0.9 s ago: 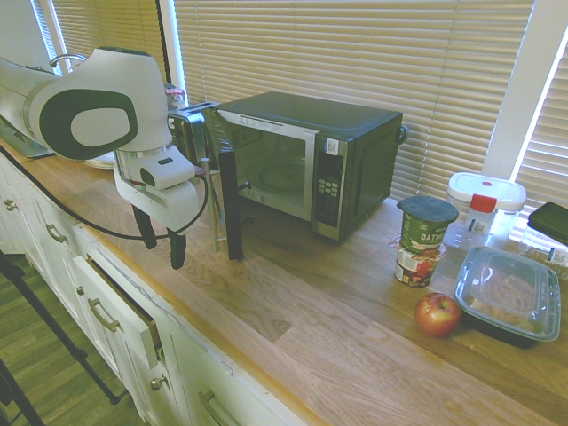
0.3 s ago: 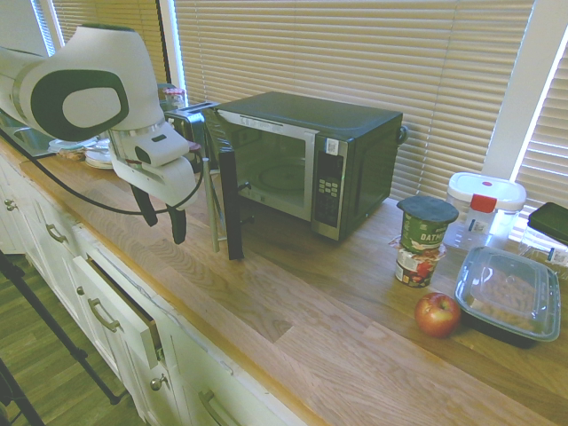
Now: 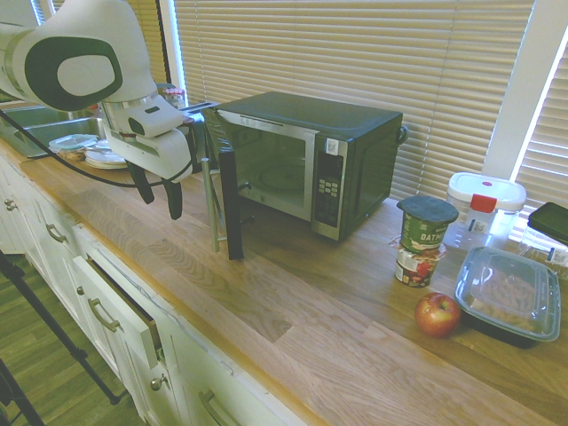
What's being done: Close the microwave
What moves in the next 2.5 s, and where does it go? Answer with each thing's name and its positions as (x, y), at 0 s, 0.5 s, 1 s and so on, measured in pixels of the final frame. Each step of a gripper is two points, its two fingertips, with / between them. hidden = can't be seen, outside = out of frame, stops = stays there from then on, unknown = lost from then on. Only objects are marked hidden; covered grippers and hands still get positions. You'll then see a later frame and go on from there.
black microwave door: (219, 175) (220, 175) (230, 174) (245, 170) (255, 166) (256, 165)
gripper: (181, 213)/(156, 200) (198, 185)/(174, 173) (227, 166)/(205, 153) (258, 164)/(237, 152) (268, 157)/(248, 146) (272, 154)/(252, 142)

